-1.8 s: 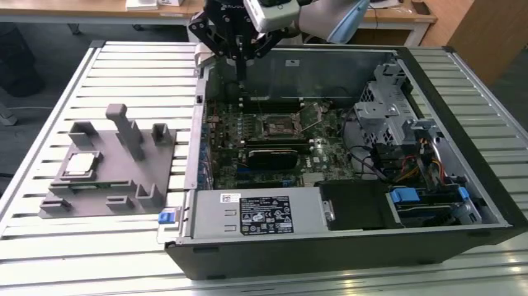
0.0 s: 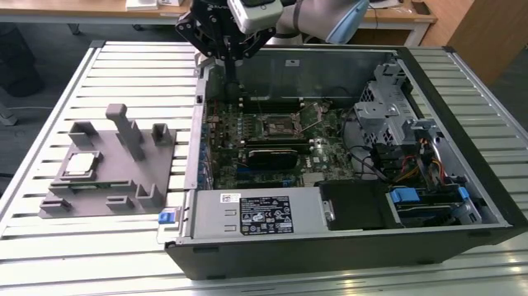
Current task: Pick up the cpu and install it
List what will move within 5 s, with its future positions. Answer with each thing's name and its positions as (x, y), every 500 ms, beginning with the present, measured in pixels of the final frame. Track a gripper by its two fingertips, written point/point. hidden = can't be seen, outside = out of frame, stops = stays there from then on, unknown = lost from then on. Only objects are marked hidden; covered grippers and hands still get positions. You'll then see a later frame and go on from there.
gripper: (233, 82)/(232, 82) (230, 83)/(230, 83) (227, 83)/(227, 83) (221, 83)/(221, 83) (216, 83)/(216, 83) (212, 83)/(211, 83) (207, 83)/(207, 83) (203, 83)/(203, 83) (199, 84)/(198, 84) (196, 84)/(195, 84) (192, 84)/(192, 84)

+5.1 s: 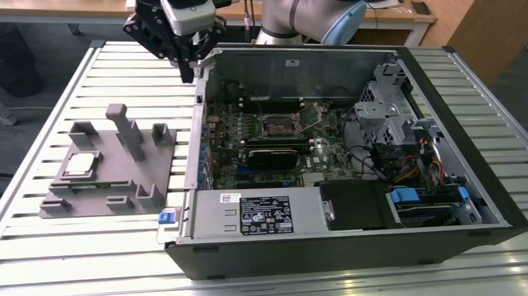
gripper: (192, 84)/(191, 84) (188, 84)/(188, 84) (185, 84)/(184, 84) (181, 84)/(180, 84) (177, 84)/(177, 84) (173, 85)/(173, 85) (170, 85)/(169, 85) (166, 85)/(165, 85) (161, 85)/(161, 85) (156, 85)/(156, 85) (152, 85)/(151, 85)

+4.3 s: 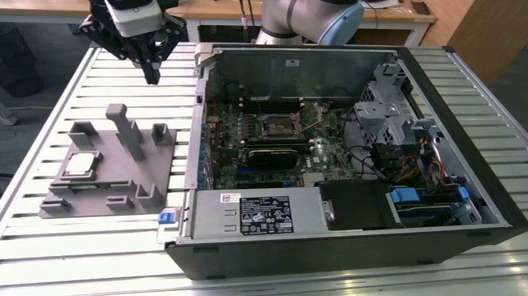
gripper: (158, 85)/(158, 85) (154, 85)/(153, 85) (149, 85)/(149, 85) (144, 85)/(144, 85) (140, 86)/(139, 86) (135, 86)/(135, 86) (131, 86)/(131, 86) (126, 86)/(126, 86) (122, 86)/(122, 86) (118, 86)/(117, 86) (113, 87)/(113, 87)

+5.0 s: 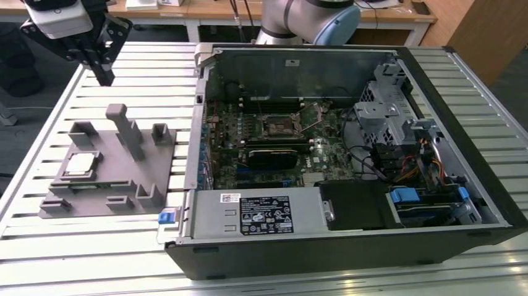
gripper: (113, 87)/(113, 87) (109, 87)/(109, 87) (104, 87)/(104, 87) (100, 87)/(99, 87) (95, 87)/(95, 87) (90, 87)/(90, 87) (85, 88)/(84, 88) (79, 88)/(79, 88) (73, 88)/(73, 88) (67, 89)/(67, 89) (60, 89)/(60, 89)

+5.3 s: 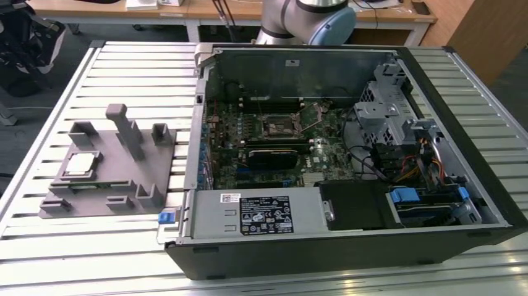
gripper: (57, 89)/(57, 89) (51, 89)/(51, 89) (45, 90)/(44, 90) (37, 90)/(37, 90) (30, 91)/(30, 91) (24, 91)/(24, 91) (21, 93)/(20, 93) (20, 96)/(20, 96) (22, 98)/(22, 98) (24, 100)/(24, 100) (28, 104)/(27, 104)

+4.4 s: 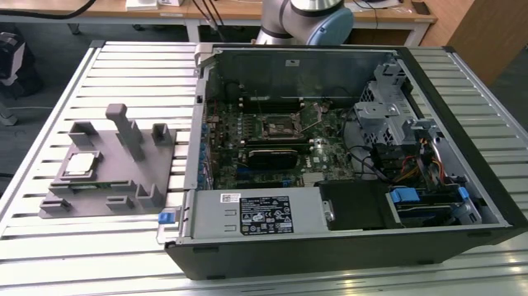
gripper: (23, 100)/(23, 100) (27, 103)/(27, 103) (32, 108)/(28, 107) (41, 111)/(24, 111) (50, 114)/(19, 114) (56, 117)/(17, 117) (59, 120)/(20, 121) (62, 124)/(24, 125) (64, 127)/(27, 128) (66, 129)/(29, 130) (68, 132)/(32, 133)

